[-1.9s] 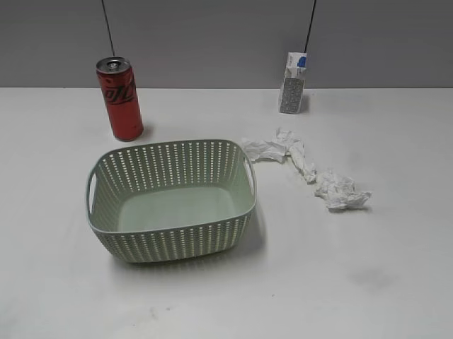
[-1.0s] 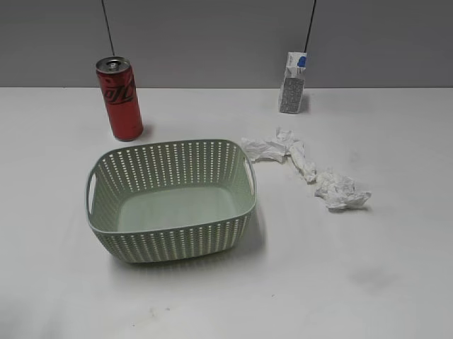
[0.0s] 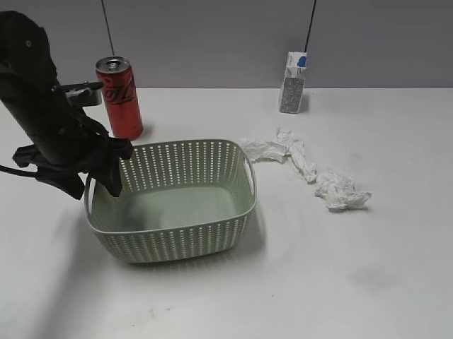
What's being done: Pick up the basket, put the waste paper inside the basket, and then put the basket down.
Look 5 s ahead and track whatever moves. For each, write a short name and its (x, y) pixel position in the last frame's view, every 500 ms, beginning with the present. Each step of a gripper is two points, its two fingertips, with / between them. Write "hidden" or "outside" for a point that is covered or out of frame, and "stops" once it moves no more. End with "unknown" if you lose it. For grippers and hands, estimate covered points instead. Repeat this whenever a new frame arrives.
green perforated basket: (172, 200) (164, 190) (155, 181) (150, 177) stops
crumpled white paper wad: (342, 191) (342, 191) (342, 191) (344, 186) (350, 176) (350, 164) (205, 110) (178, 183) (178, 201) stops
long twisted white paper: (297, 155) (297, 155) (297, 155) (297, 155) (297, 155) (297, 155) (297, 155) (297, 155) (297, 155) (303, 141) (256, 84)
robot's left gripper: (86, 194)/(118, 193) (96, 196)/(97, 196) (76, 163)/(77, 163) (87, 159)/(87, 159) (85, 163)/(85, 163) stops
robot's right gripper: outside outside outside (394, 171)/(430, 165) (325, 200)/(350, 187) (333, 166)/(334, 166) (191, 113)/(205, 100) (248, 93)/(286, 74) (292, 163)/(319, 150) (304, 169)/(308, 167) (292, 65)/(292, 65)

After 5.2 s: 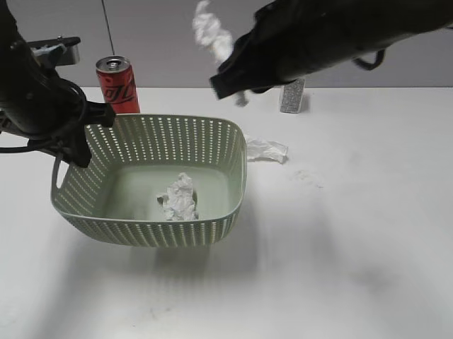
green perforated basket: (149, 180) (149, 181) (149, 181) (150, 180) (151, 178) (157, 176) (182, 176) (207, 175) (228, 174) (231, 173) (232, 175)
crumpled white paper wad: (179, 198) (177, 200) (175, 201) (175, 202) (176, 202) (180, 202) (200, 200) (219, 197) (236, 194) stops
long twisted white paper: (220, 49) (182, 108) (143, 167) (122, 199) (123, 196) (128, 194) (150, 192) (171, 190) (190, 187) stops
short folded white paper: (264, 150) hidden hidden hidden hidden (167, 174) (188, 171) (209, 168) (227, 165) stops
robot's left gripper: (86, 163)/(86, 163) (86, 163)/(86, 163) (85, 163)/(85, 163) (84, 164)/(85, 164) (86, 162)/(86, 162) (86, 162)/(86, 162) (109, 166)/(110, 166) (164, 164)/(165, 164) (166, 159)/(166, 159) (164, 158)/(179, 157) (109, 85)/(155, 83)
robot's right gripper: (224, 74)/(226, 73) (207, 96)/(244, 77) (249, 136)/(277, 124) (263, 160)/(268, 157) (259, 34)/(259, 34) (175, 135)/(212, 113) (370, 63)/(412, 49) outside outside stops

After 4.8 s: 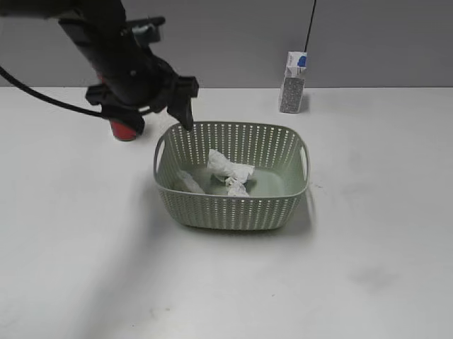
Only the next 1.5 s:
robot's left gripper: (143, 123)/(187, 122) outside/(30, 63) outside outside

